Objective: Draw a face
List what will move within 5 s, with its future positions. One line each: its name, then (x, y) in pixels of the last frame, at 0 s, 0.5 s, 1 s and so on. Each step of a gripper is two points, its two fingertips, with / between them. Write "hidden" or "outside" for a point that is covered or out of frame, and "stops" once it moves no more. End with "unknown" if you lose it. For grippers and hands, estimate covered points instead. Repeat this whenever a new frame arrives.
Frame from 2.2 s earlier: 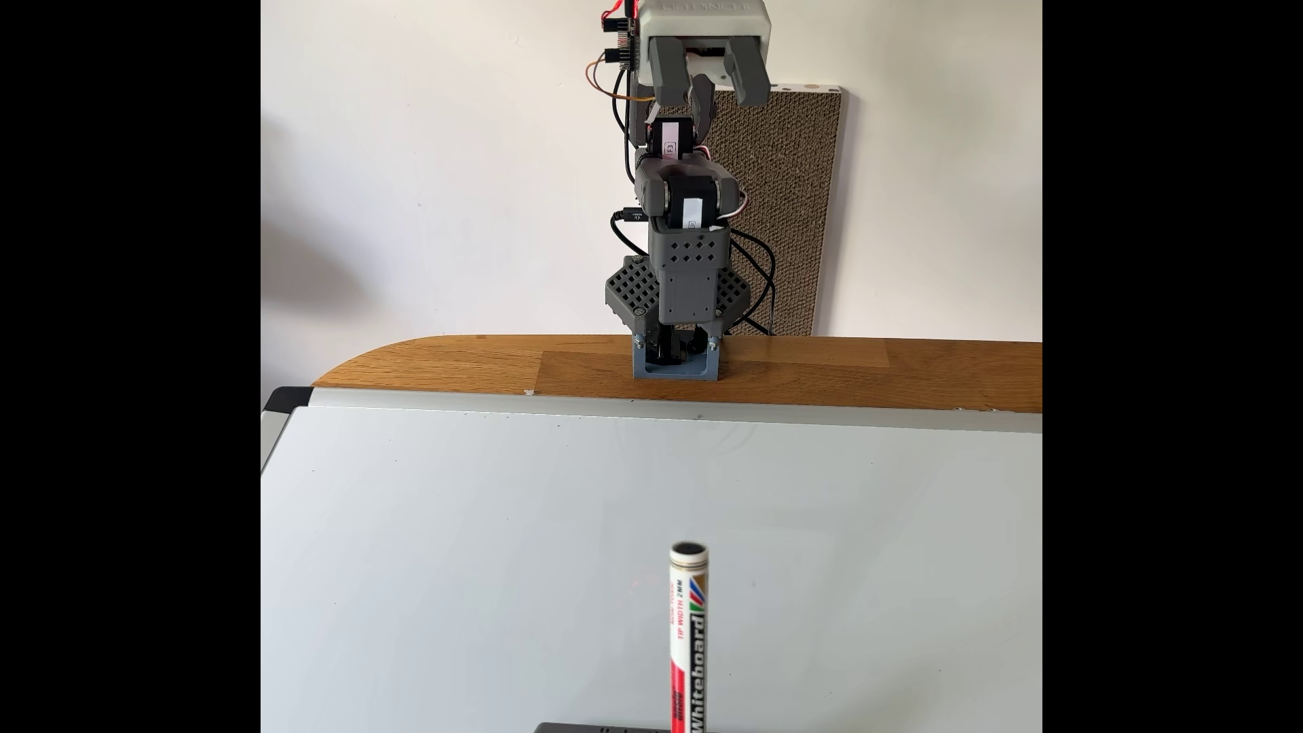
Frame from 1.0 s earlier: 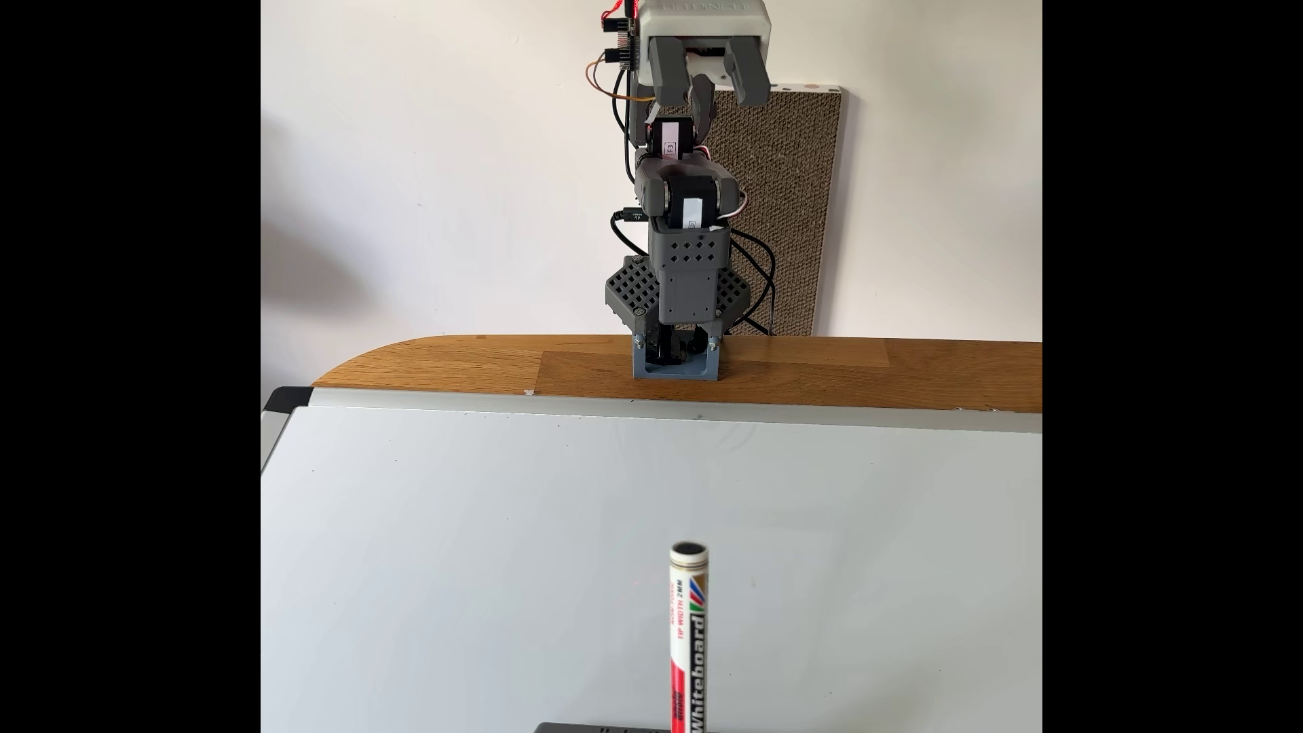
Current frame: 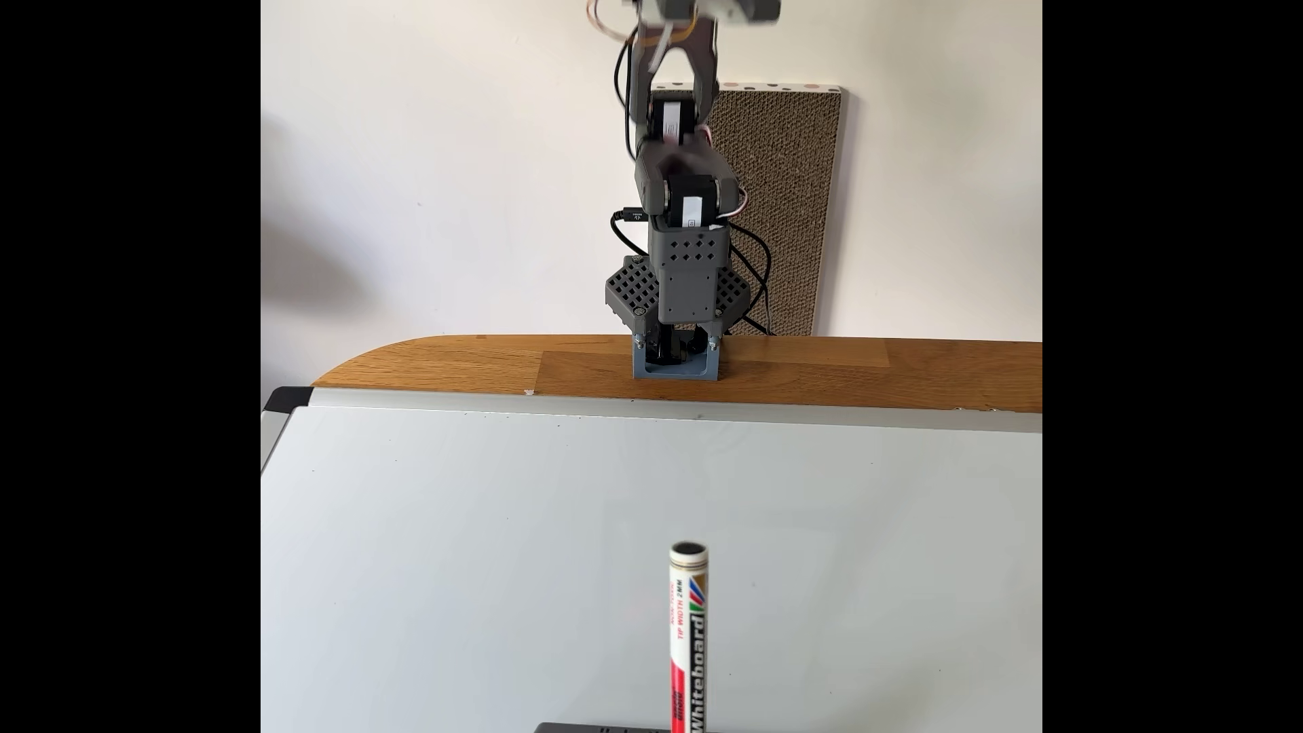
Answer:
gripper: (707, 68)/outside (729, 181)/(776, 18) (704, 369)/(784, 345) (719, 478)/(807, 570) (707, 520)/(782, 630) (693, 516)/(756, 638) (692, 516)/(751, 664) (692, 515)/(751, 664) (693, 538)/(743, 670) (694, 572)/(720, 648) (694, 578)/(705, 607)

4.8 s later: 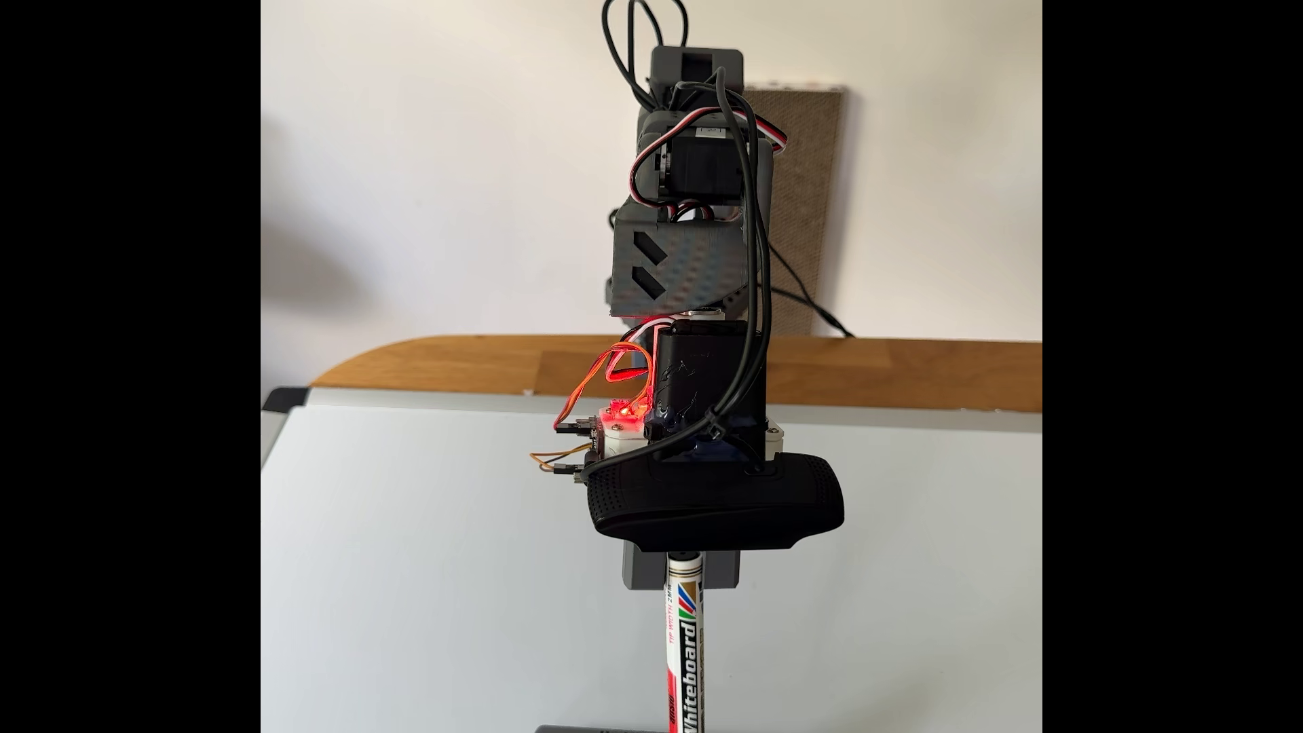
whiteboard marker: (686, 674) (689, 674) (691, 674) (695, 604) (698, 487) (702, 371) (779, 432) (775, 496) (780, 542) (781, 562) (779, 558)
gripper: (694, 578)/(709, 624) (698, 578)/(708, 603) (701, 573)/(701, 574) (701, 571)/(701, 573) (701, 476)/(701, 476) (701, 299)/(701, 299) (765, 333)/(765, 333) (771, 404)/(771, 404) (787, 474)/(787, 474) stops

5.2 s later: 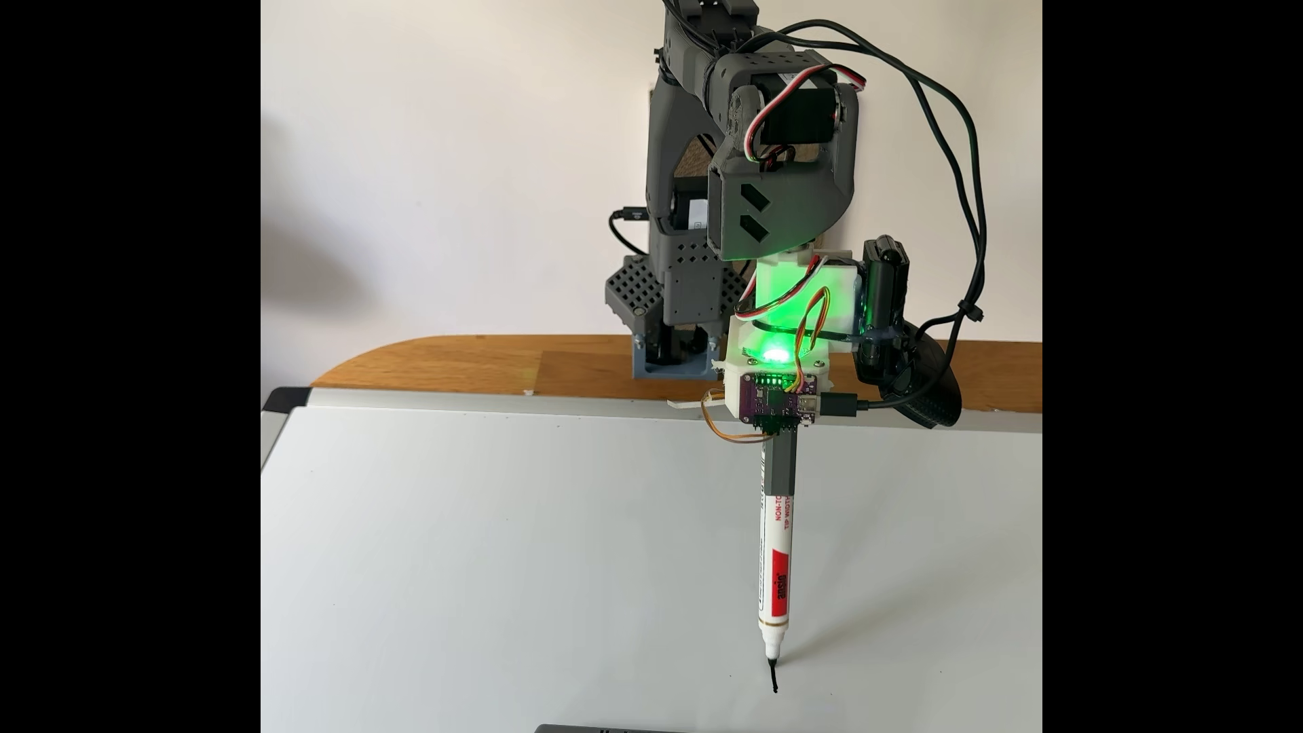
whiteboard marker: (778, 550) (744, 511) (662, 519) (640, 542) (645, 545) (649, 548) (649, 525) (649, 527) (753, 442) (834, 433) (849, 462)
gripper: (773, 468)/(773, 468) (764, 434)/(764, 434) (655, 429)/(655, 429) (653, 456)/(653, 456) (656, 472)/(656, 472) (655, 463)/(655, 463) (656, 444)/(656, 444) (656, 435)/(656, 435) (751, 352)/(751, 352) (847, 327)/(847, 327) (858, 374)/(858, 374)

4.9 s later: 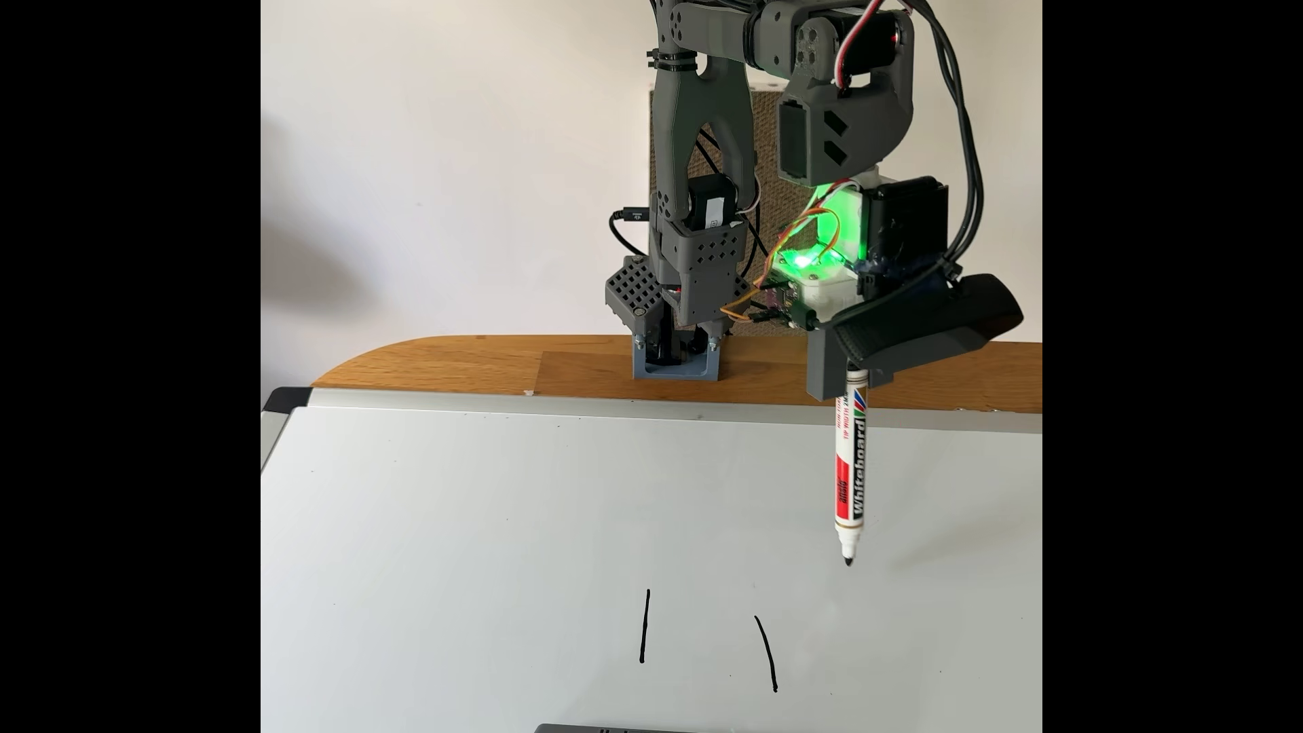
whiteboard marker: (851, 458) (843, 471) (839, 476) (760, 483) (675, 490) (598, 486) (571, 476) (603, 453) (681, 361) (726, 216) (725, 118)
gripper: (851, 368)/(851, 368) (855, 382)/(855, 382) (843, 393)/(843, 393) (782, 404)/(782, 404) (691, 412)/(691, 412) (597, 404)/(597, 404) (577, 395)/(577, 395) (607, 381)/(607, 381) (692, 310)/(692, 310) (719, 170)/(719, 170) (707, 108)/(707, 108)

